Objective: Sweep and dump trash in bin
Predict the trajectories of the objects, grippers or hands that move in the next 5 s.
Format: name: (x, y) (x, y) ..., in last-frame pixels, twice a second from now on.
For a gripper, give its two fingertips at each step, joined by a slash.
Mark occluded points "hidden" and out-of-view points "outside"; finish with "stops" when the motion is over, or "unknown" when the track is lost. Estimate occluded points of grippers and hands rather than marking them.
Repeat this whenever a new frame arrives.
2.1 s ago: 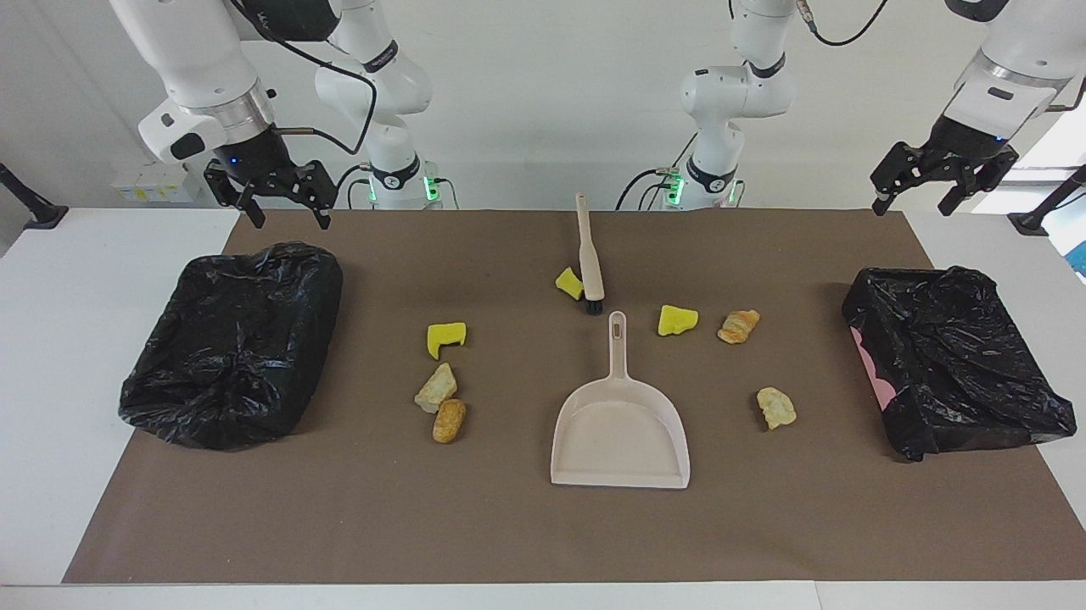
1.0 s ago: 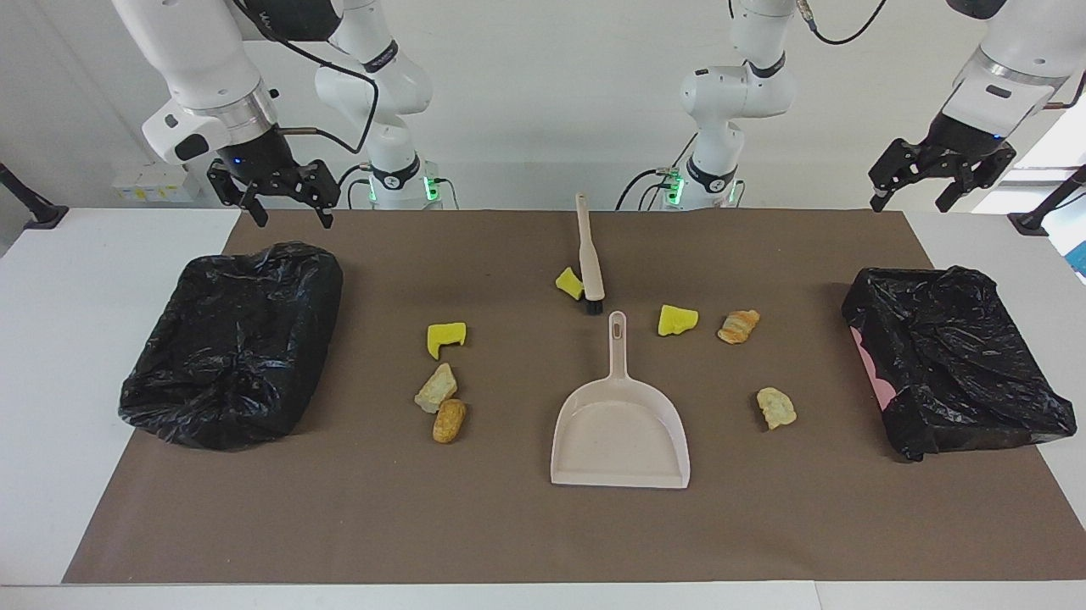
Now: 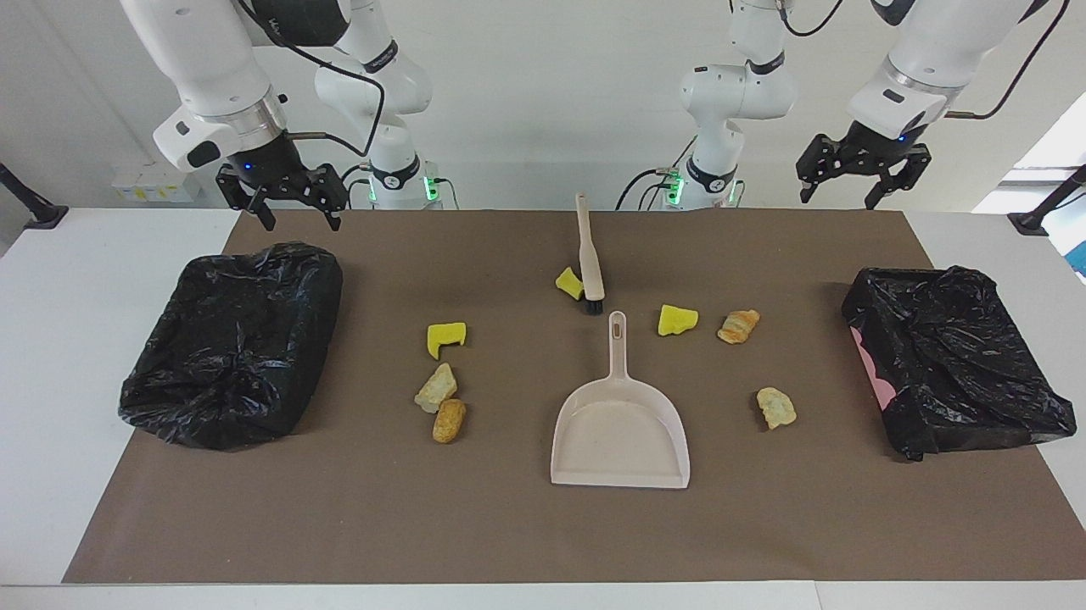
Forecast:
beige dustpan: (619, 422) (619, 422) (619, 422) (619, 422) (619, 422) (619, 422) (620, 422) (609, 425) (593, 434) (573, 435) (572, 407)
beige hand brush with black bristles: (589, 258) (589, 258) (589, 258) (589, 258) hidden hidden hidden hidden (618, 258) (654, 269) (726, 287)
small yellow sponge piece: (568, 283) (568, 283) (568, 283) (568, 283) hidden (568, 283) (568, 283) (564, 280) (541, 272) hidden hidden
robot's left gripper: (808, 198)/(868, 204) (751, 183)/(807, 190) (659, 200)/(708, 205) (609, 206)/(655, 210) (576, 210)/(618, 213) (569, 225)/(602, 225) (570, 219)/(593, 220) (571, 217)/(588, 217) (578, 217)/(590, 217) (626, 226)/(638, 224) (691, 244)/(702, 239)
robot's right gripper: (274, 227)/(334, 227) (330, 260)/(389, 257) (413, 294)/(468, 291) (481, 324)/(533, 324) (557, 333)/(606, 338) (588, 337)/(634, 343) (593, 342)/(628, 346) (600, 348)/(618, 350) (595, 358)/(612, 360) (552, 348)/(570, 347) (511, 341)/(527, 334)

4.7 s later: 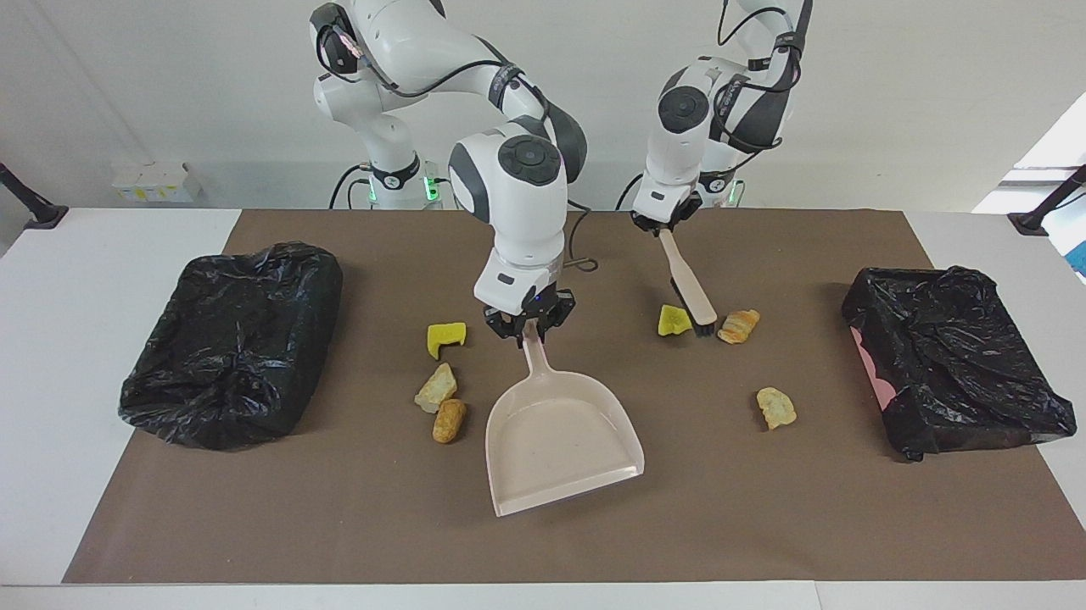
beige dustpan: (560, 432) (580, 385) (572, 343) (577, 315) (591, 314) (589, 320) (587, 327) stops
beige hand brush with black bristles: (685, 280) (753, 291) (753, 284) (729, 287) (673, 292) (644, 290) (689, 307) (780, 350) (830, 385) (792, 382) (732, 359)
chunky yellow sponge piece: (677, 319) (677, 319) (677, 319) (677, 319) (637, 320) (599, 323) stops
orange striped pastry piece: (738, 325) (738, 325) (738, 325) (717, 334) (662, 346) (631, 355) (624, 364) stops
pale bread chunk: (776, 407) (776, 407) (776, 407) (776, 407) (776, 407) (776, 407) (776, 407) (776, 407) (776, 407) (751, 396) (702, 368)
robot's left gripper: (656, 235)/(667, 231) (717, 245)/(729, 240) (726, 235)/(737, 231) (696, 237)/(708, 234) (657, 246)/(669, 245) (629, 239)/(641, 240) (669, 244)/(682, 245) (769, 288)/(782, 290) (832, 330)/(846, 333) (800, 329)/(814, 333) (743, 306)/(755, 312)
robot's right gripper: (520, 345)/(538, 341) (510, 327)/(522, 316) (501, 314)/(505, 301) (511, 302)/(513, 289) (525, 306)/(526, 293) (526, 311)/(528, 299) (520, 319)/(522, 305) (523, 319)/(525, 306) stops

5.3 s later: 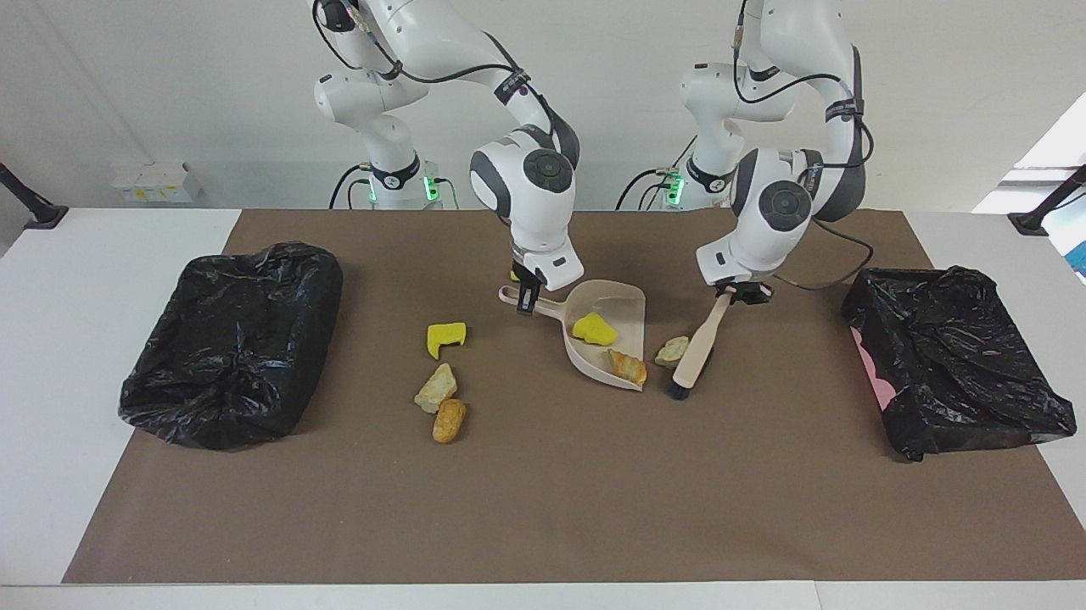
beige dustpan: (596, 329) (587, 331) (580, 326) (568, 320) (524, 320) (440, 317) (334, 314) (233, 294) (168, 276) (147, 267) (154, 260)
beige hand brush with black bristles: (701, 344) (652, 324) (643, 317) (662, 314) (645, 289) (614, 254) (602, 243) stops
chunky yellow sponge piece: (594, 329) (583, 329) (571, 325) (559, 321) (516, 321) (432, 319) (324, 313) (223, 290) (172, 276) (189, 289) (212, 300)
orange striped pastry piece: (626, 366) (608, 364) (589, 356) (581, 351) (539, 354) (452, 355) (340, 352) (239, 333) (184, 320) (200, 327) (233, 332)
pale bread chunk: (674, 351) (629, 333) (606, 319) (600, 311) (556, 310) (475, 309) (372, 307) (273, 290) (231, 291) (241, 308) (238, 308)
robot's left gripper: (717, 294)/(728, 300) (657, 272)/(668, 276) (641, 262)/(653, 266) (643, 263)/(655, 262) (624, 239)/(636, 238) (595, 202)/(606, 202) (586, 201)/(597, 201) (574, 211)/(609, 211) (596, 259)/(641, 263) (708, 252)/(764, 260) (841, 217)/(905, 222)
robot's right gripper: (526, 315)/(530, 302) (520, 318)/(524, 305) (509, 319)/(511, 306) (496, 323)/(497, 309) (446, 330)/(446, 314) (359, 327)/(361, 310) (241, 316)/(247, 299) (118, 275)/(127, 259) (38, 237)/(49, 220) (39, 220)/(51, 204) (20, 201)/(33, 185)

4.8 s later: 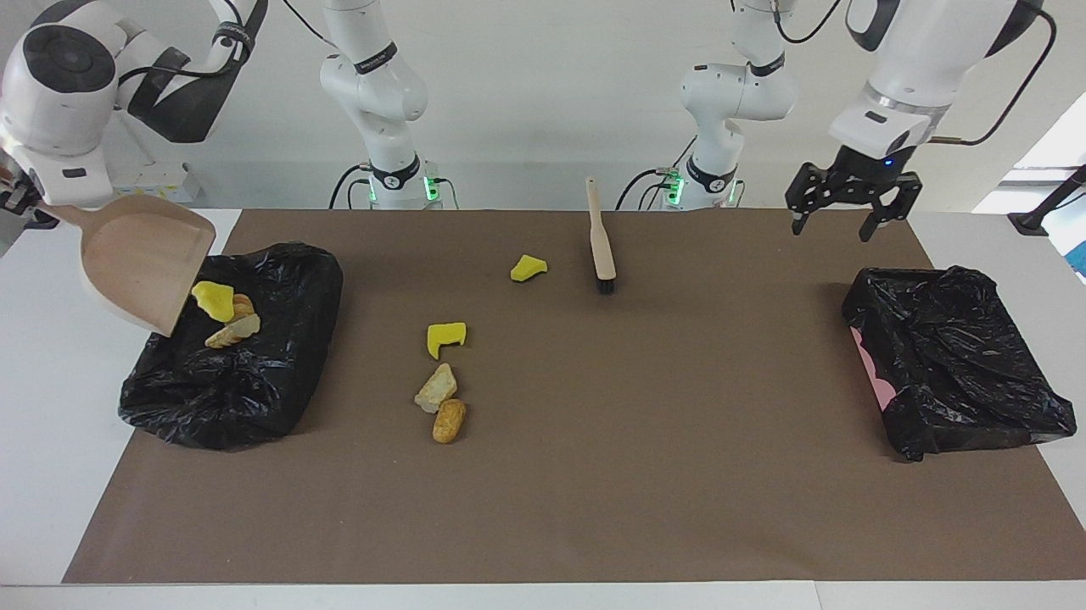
beige dustpan: (139, 256) (178, 267) (267, 293) (355, 321) (425, 364) (500, 389) (575, 391) (605, 393) stops
robot's left gripper: (797, 231)/(859, 237) (866, 209)/(926, 214) (873, 203)/(934, 209) (862, 200)/(922, 207) (863, 200)/(923, 207) (865, 200)/(925, 207) (868, 201)/(929, 206) (865, 201)/(926, 207) (866, 201)/(926, 207) (860, 201)/(921, 207) (782, 226)/(843, 235)
robot's right gripper: (23, 208)/(36, 192) (67, 217)/(80, 202) (160, 250)/(172, 235) (268, 274)/(281, 261) (356, 299)/(372, 289) (447, 318)/(464, 312) (547, 316)/(564, 313) (594, 324)/(610, 323) (581, 314)/(624, 313) (583, 242)/(627, 239) (579, 210)/(619, 206)

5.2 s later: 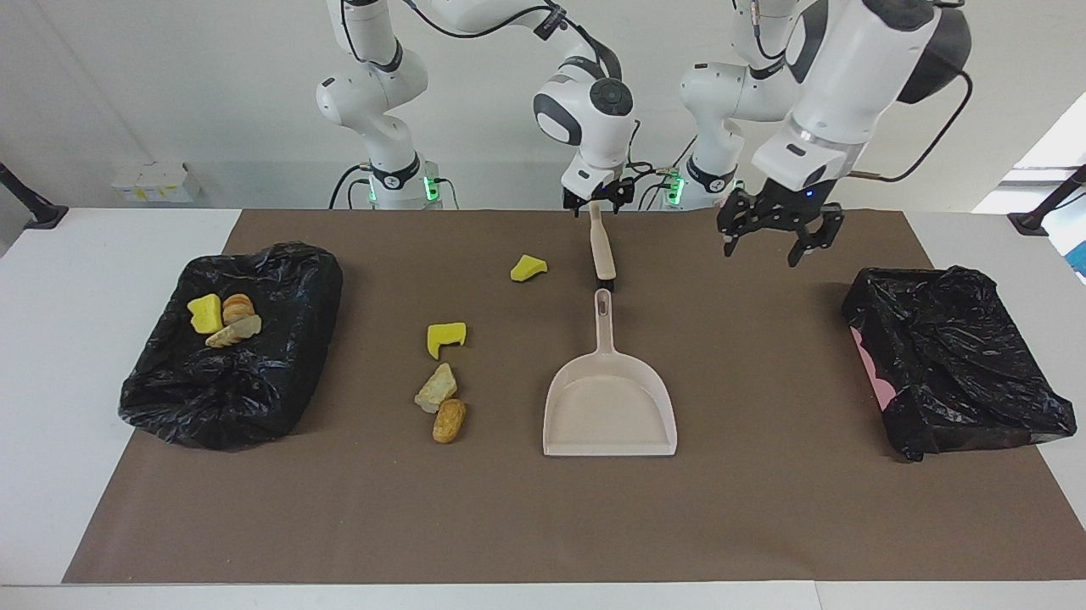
beige dustpan: (608, 396) (608, 396) (608, 396) (608, 396) (606, 396) (605, 398) (598, 398) (598, 382) (602, 363) stops
beige hand brush with black bristles: (601, 239) (601, 239) (599, 239) (587, 243) (526, 254) (439, 312) (397, 372) (417, 399) (454, 390) (509, 368) (557, 350)
pale bread wedge: (436, 388) (436, 388) (436, 388) (436, 388) (436, 388) (436, 388) (436, 388) (440, 385) (473, 376) (528, 359) (589, 344)
golden brown bread roll: (448, 420) (448, 420) (448, 420) (448, 420) (448, 420) (448, 420) (448, 420) (451, 419) (484, 410) (536, 393) (585, 378)
robot's left gripper: (734, 251)/(793, 260) (636, 301)/(688, 308) (591, 325)/(638, 332) (589, 322)/(634, 327) (595, 320)/(633, 325) (605, 324)/(620, 326) (614, 327)/(629, 332) (646, 312)/(659, 322) (661, 310)/(671, 321) stops
robot's right gripper: (578, 215)/(614, 211) (582, 214)/(606, 212) (587, 210)/(600, 209) (580, 207)/(591, 207) (525, 207)/(537, 208) (440, 264)/(453, 265) (368, 325)/(381, 323) (394, 349)/(406, 347) (431, 340)/(444, 338) (483, 323)/(495, 321) (544, 298)/(556, 295)

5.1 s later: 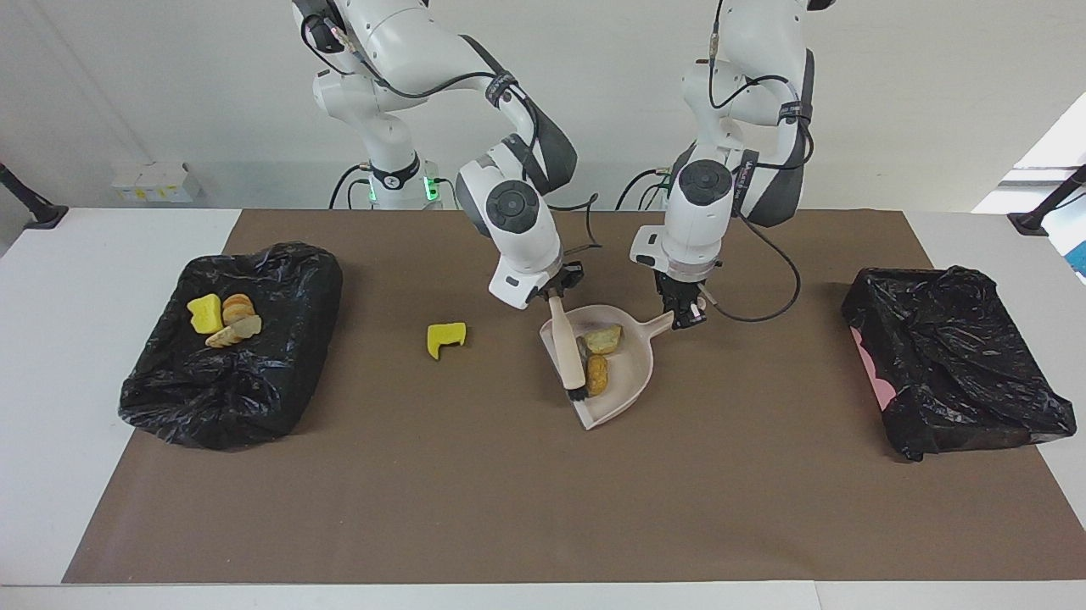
beige dustpan: (606, 359) (621, 346) (635, 334) (645, 322) (650, 316) stops
beige hand brush with black bristles: (567, 346) (506, 339) (428, 332) (415, 327) (479, 324) (555, 317) (599, 307) (572, 281) (534, 259) (501, 244) (528, 261)
L-shaped yellow sponge piece: (445, 337) (445, 337) (445, 337) (452, 336) (506, 330) (581, 320) (625, 315) stops
pale bread wedge: (602, 341) (617, 329) (633, 317) (643, 305) (646, 300) (646, 299) (655, 302) stops
golden brown bread roll: (596, 374) (603, 359) (618, 346) (627, 333) (632, 328) (633, 326) (643, 334) stops
robot's left gripper: (668, 315)/(676, 327) (688, 318)/(693, 331) (703, 304)/(708, 317) (711, 293)/(715, 305) stops
robot's right gripper: (547, 298)/(559, 295) (491, 287)/(503, 285) (419, 277)/(432, 278) (415, 282)/(427, 283) (472, 284)/(483, 284) (548, 280)/(559, 278) (598, 264)/(608, 262) (568, 246)/(579, 246) (526, 199)/(536, 202) (514, 203)/(524, 206) (562, 229)/(572, 231)

